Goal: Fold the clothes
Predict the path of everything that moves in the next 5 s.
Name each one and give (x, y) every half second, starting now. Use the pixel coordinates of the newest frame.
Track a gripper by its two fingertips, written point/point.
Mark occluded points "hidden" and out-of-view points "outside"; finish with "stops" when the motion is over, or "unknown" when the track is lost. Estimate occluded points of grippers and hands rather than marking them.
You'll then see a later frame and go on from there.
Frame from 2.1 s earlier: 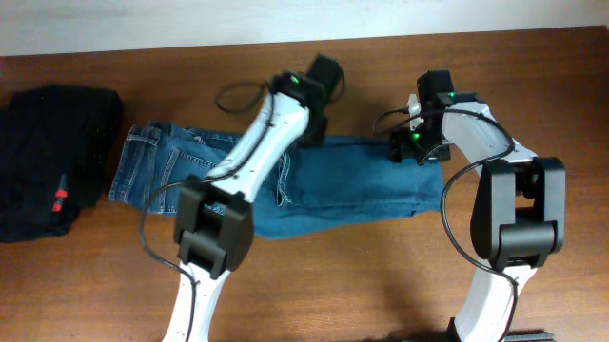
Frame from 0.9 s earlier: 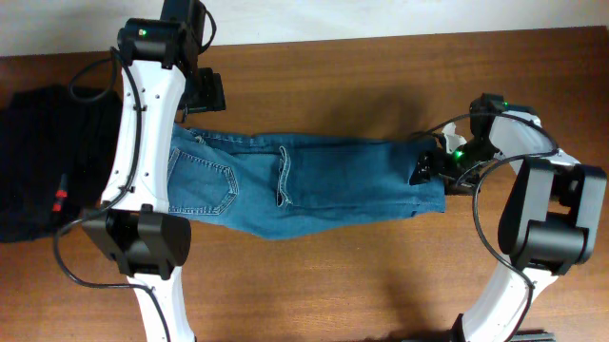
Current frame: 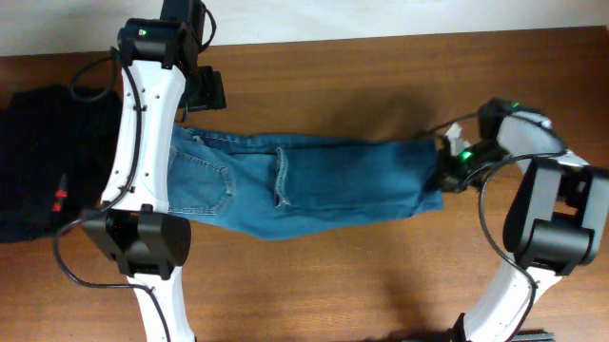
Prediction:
blue denim jeans: (273, 181) (365, 157) (365, 156) (364, 157) (364, 157) (364, 157) (364, 157) (363, 157) (362, 158) (356, 158) (340, 158)
robot's left gripper: (168, 109)/(211, 104) (181, 109)/(220, 102) (282, 111)/(282, 111) (371, 151)/(371, 151) (381, 187)/(381, 187) (380, 197)/(380, 197) (315, 164)/(315, 164) (291, 197)/(291, 197) (263, 152)/(263, 152) (252, 163)/(252, 163) (228, 142)/(229, 142)
robot's right gripper: (431, 186)/(432, 186) (523, 130)/(524, 130) (477, 123)/(478, 123) (476, 123)/(477, 123) (476, 123)/(477, 124) (476, 124)/(477, 124) (476, 125)/(477, 125) (476, 125)/(477, 125) (476, 126)/(477, 126) (476, 125)/(477, 126) (432, 111)/(432, 111)

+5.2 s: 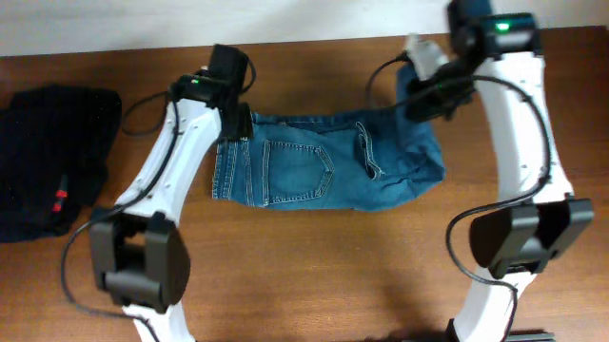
blue denim jeans: (334, 158) (321, 159) (314, 160) (308, 159) stops
robot's left gripper: (223, 130)/(225, 130) (170, 122)/(171, 122) (168, 124)/(170, 123) (168, 124)/(170, 123) (166, 126)/(172, 124) (195, 130)/(207, 126) (242, 149)/(263, 143) (249, 155)/(268, 150) (238, 156)/(259, 152) (241, 152)/(263, 149) (257, 154)/(257, 154)
robot's right gripper: (402, 115)/(402, 115) (329, 125)/(330, 125) (306, 137)/(307, 137) (270, 158)/(271, 156) (243, 168)/(271, 138) (277, 138)/(313, 119) (392, 122)/(435, 120) (409, 123)/(453, 123) stops

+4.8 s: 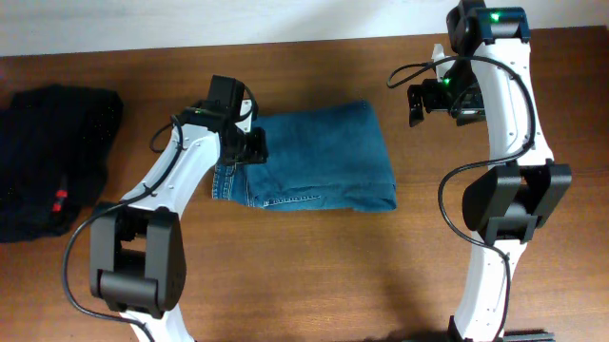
robot's left gripper: (249, 154)/(264, 153) (253, 145)/(254, 145) (237, 140)/(239, 140) (203, 125)/(237, 126) (242, 116)/(242, 116) (247, 137)/(252, 138) (240, 119)/(243, 120) (236, 166)/(236, 166) (237, 171)/(237, 171) (297, 148)/(297, 148) (324, 180)/(325, 180)

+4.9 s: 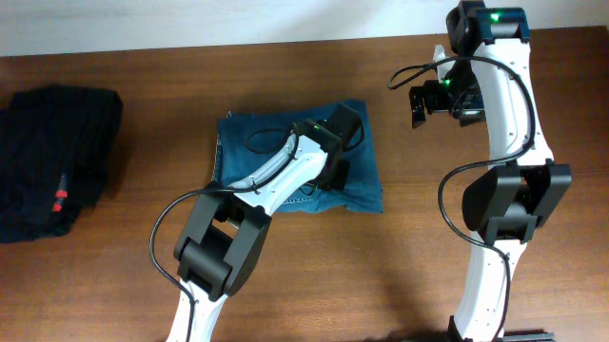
robot's left gripper: (324, 181)/(325, 181) (332, 156)/(337, 158) (312, 144)/(353, 164) (313, 153)/(352, 177) (332, 170)/(372, 191) (356, 183)/(398, 202) (350, 182)/(392, 198) (347, 180)/(389, 196) (344, 174)/(384, 190) (344, 172)/(383, 187) (347, 181)/(367, 189)
robot's right gripper: (414, 125)/(459, 124) (414, 125)/(459, 124) (414, 125)/(459, 124) (414, 125)/(459, 124) (414, 125)/(459, 124) (414, 125)/(459, 124) (414, 123)/(459, 121) (482, 123)/(528, 136) (527, 130)/(570, 153) stops

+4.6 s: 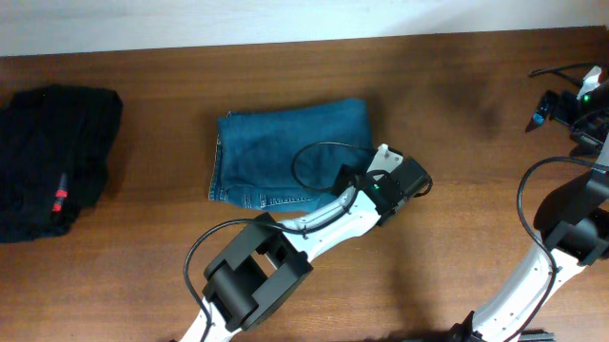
blue denim jeans: (297, 157) (291, 153) (286, 149) (282, 146) (282, 147) (282, 147) (282, 147) (278, 146) (261, 137) (231, 122) (184, 106)
robot's left gripper: (343, 173)/(382, 189) (351, 183)/(356, 185) (352, 157)/(353, 158) (341, 152)/(347, 155) (330, 150)/(361, 173) (347, 164)/(374, 193) (334, 153)/(366, 174) (322, 146)/(352, 163) (326, 156)/(327, 157) (296, 124)/(300, 126) (207, 70)/(213, 71)

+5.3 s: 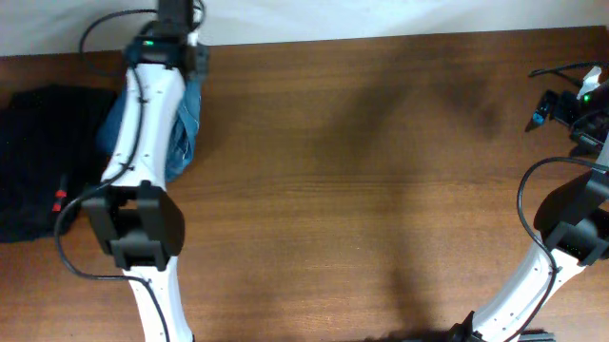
blue denim jeans: (152, 116) (145, 59) (113, 89) (81, 120) (53, 147) (65, 151) (65, 151) (65, 151) (65, 155) stops
robot's left gripper: (175, 59)/(181, 60) (101, 10)/(108, 9) (18, 61)/(25, 59) outside outside outside outside outside (1, 166)/(1, 166) outside outside

